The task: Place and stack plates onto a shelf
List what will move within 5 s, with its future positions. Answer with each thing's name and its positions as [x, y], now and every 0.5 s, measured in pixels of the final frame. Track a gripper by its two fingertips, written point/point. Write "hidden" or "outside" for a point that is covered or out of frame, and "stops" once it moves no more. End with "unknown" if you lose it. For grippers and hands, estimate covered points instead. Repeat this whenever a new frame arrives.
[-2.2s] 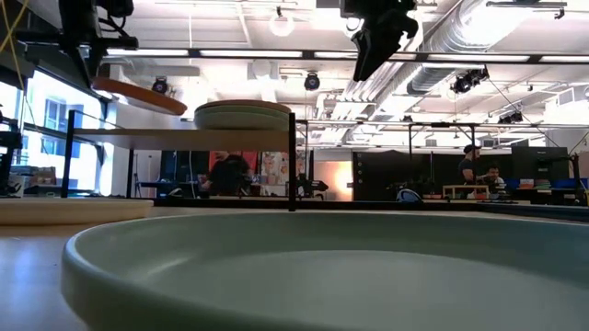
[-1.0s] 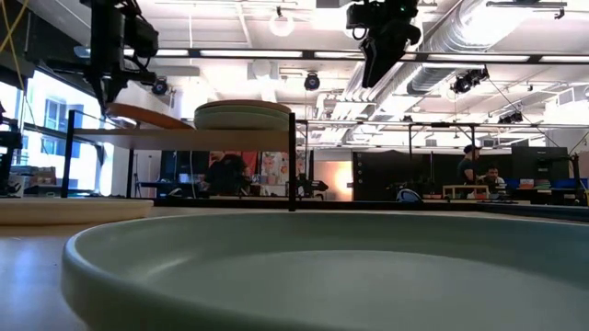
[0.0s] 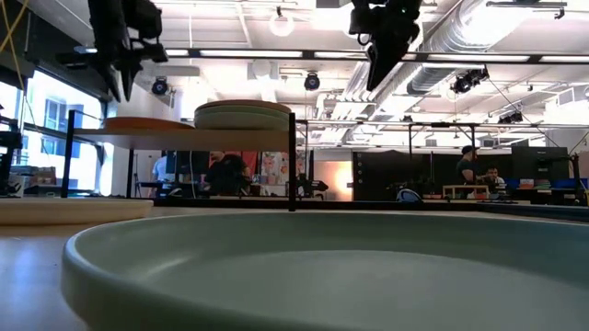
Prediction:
beige plate: hidden hidden hidden hidden hidden hidden hidden hidden hidden [585, 177] [497, 165]
robot's left gripper: [121, 102]/[127, 101] [139, 79]/[143, 76] [154, 57]/[156, 52] [176, 42]/[179, 37] [188, 72]/[192, 68] [174, 70]/[177, 65] [165, 56]/[168, 50] [169, 53]/[172, 46] [171, 55]/[174, 48] [193, 75]/[198, 70] [224, 75]/[228, 71]
robot's right gripper: [371, 88]/[368, 90] [379, 65]/[383, 76] [430, 61]/[447, 74] [539, 96]/[570, 110] outside outside outside outside outside outside [502, 122]/[502, 122]

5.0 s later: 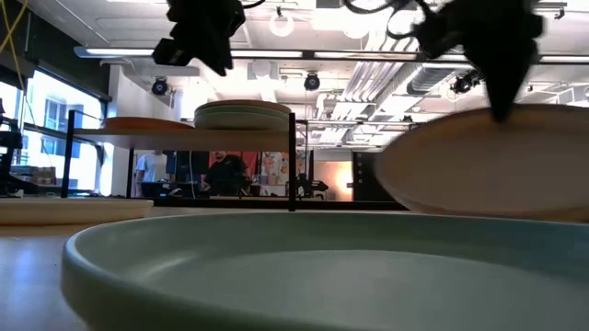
beige plate: [497, 165] [372, 97] [332, 72] [320, 66] [306, 66] [292, 65] [272, 69] [242, 70] [205, 68] [168, 82] [152, 98]
robot's left gripper: [224, 75]/[228, 71] [246, 64]/[251, 59] [251, 63]/[255, 57] [251, 65]/[255, 60] [251, 66]/[252, 64] [251, 65]/[252, 65] [217, 91]/[217, 91] [200, 74]/[200, 74] [167, 69]/[168, 69] [121, 76]/[122, 76] [105, 91]/[106, 91]
robot's right gripper: [502, 122]/[502, 122] [411, 84]/[411, 84] [377, 67]/[377, 67] [365, 64]/[365, 64] [358, 59]/[358, 59] [350, 53]/[354, 57] [341, 42]/[353, 56] [346, 55]/[356, 65] [353, 68]/[360, 74] [361, 77]/[366, 81] [365, 80]/[370, 84]

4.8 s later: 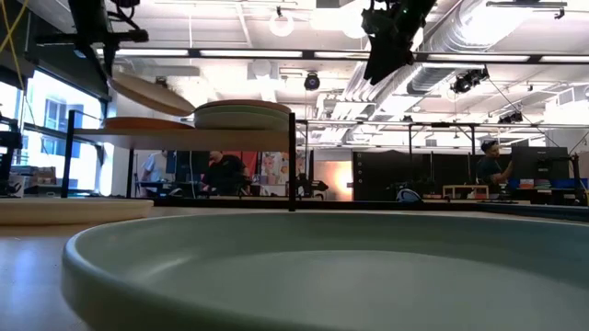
beige plate: [152, 95] [151, 104] [151, 113] [150, 118] [150, 119] stops
robot's left gripper: [109, 84]/[109, 84] [110, 98]/[110, 98] [107, 106]/[110, 106] [104, 107]/[113, 107] [133, 116]/[140, 116] [133, 126]/[140, 126] [134, 126]/[141, 126] [142, 108]/[149, 107] [156, 74]/[161, 70] [150, 48]/[155, 42] [150, 33]/[154, 25]
robot's right gripper: [364, 79]/[369, 84] [365, 80]/[370, 84] [368, 82]/[372, 86] [368, 83]/[372, 86] [367, 83]/[371, 86] [367, 83]/[371, 86] [367, 83]/[371, 86] [366, 82]/[371, 86] [363, 61]/[369, 72] [363, 43]/[374, 59] [375, 79]/[389, 93]

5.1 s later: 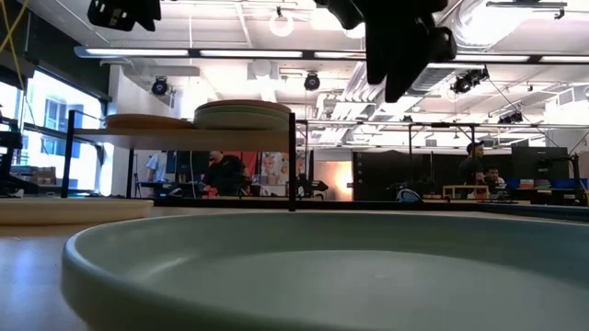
green plate: [359, 278] [359, 278] [359, 278] [362, 278] [370, 273] [383, 265] [383, 223] [343, 196] [305, 165] [272, 128] [260, 102]
robot's left gripper: [152, 31]/[156, 23] [152, 48]/[157, 40] [193, 61]/[199, 52] [197, 65]/[204, 56] [198, 65]/[205, 56] [201, 75]/[205, 67] [192, 91]/[195, 85] [187, 102]/[194, 94] [203, 105]/[209, 97] [208, 106]/[214, 98] [211, 105]/[217, 97]
robot's right gripper: [376, 87]/[390, 101] [423, 139]/[430, 149] [477, 188]/[476, 191] [479, 244]/[480, 235] [503, 265]/[502, 263] [471, 225]/[471, 225] [417, 165]/[417, 165] [387, 155]/[387, 155] [350, 130]/[350, 130] [330, 110]/[330, 110] [308, 82]/[308, 82]

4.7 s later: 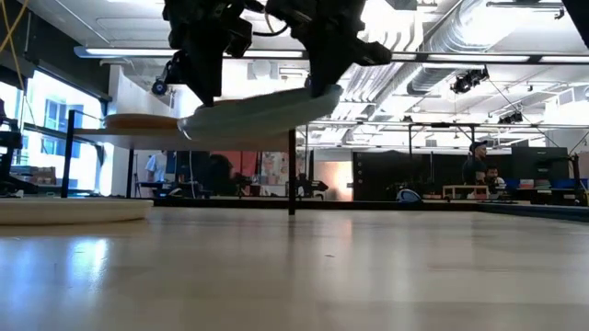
green plate: [260, 112] [260, 96] [273, 99] [265, 96] [255, 92] [239, 94] [214, 100] [202, 95] [190, 90] [174, 88] [155, 91]
robot's left gripper: [210, 105]/[216, 97] [213, 105]/[219, 97] [216, 110]/[222, 103] [217, 109]/[221, 103] [219, 107]/[219, 106] [213, 109]/[213, 109] [186, 106]/[186, 106] [162, 86]/[162, 86] [147, 87]/[147, 87] [128, 86]/[128, 86] [99, 85]/[99, 85]
robot's right gripper: [318, 101]/[318, 101] [315, 82]/[315, 82] [326, 88]/[326, 88] [313, 85]/[313, 85] [315, 84]/[315, 84] [304, 79]/[318, 87] [305, 57]/[321, 69] [316, 73]/[327, 81] [328, 87]/[334, 93] [337, 95]/[341, 100] [342, 98]/[346, 103]

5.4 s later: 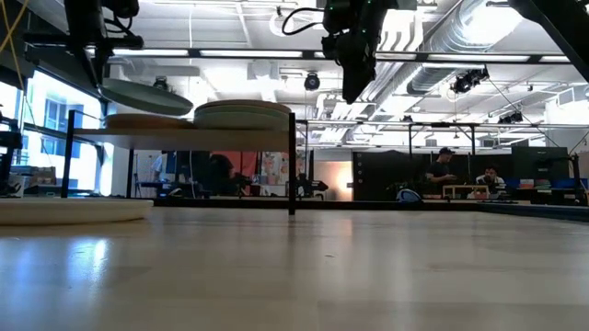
green plate: [146, 97] [149, 107] [152, 114] [156, 116] [156, 116] [156, 115] [156, 117] stops
robot's left gripper: [98, 88]/[98, 88] [104, 100]/[104, 100] [109, 106]/[110, 106] [115, 109]/[116, 109] [113, 109]/[122, 108] [113, 106]/[122, 106] [130, 103]/[138, 102] [136, 120]/[144, 119] [135, 125]/[144, 124] [147, 97]/[154, 95] [156, 69]/[163, 65]
robot's right gripper: [344, 99]/[347, 104] [344, 99]/[348, 104] [345, 100]/[348, 104] [346, 100]/[350, 104] [344, 99]/[347, 104] [344, 99]/[348, 104] [344, 99]/[348, 104] [344, 99]/[347, 104] [344, 99]/[347, 104] [343, 98]/[347, 104] [339, 79]/[346, 91]

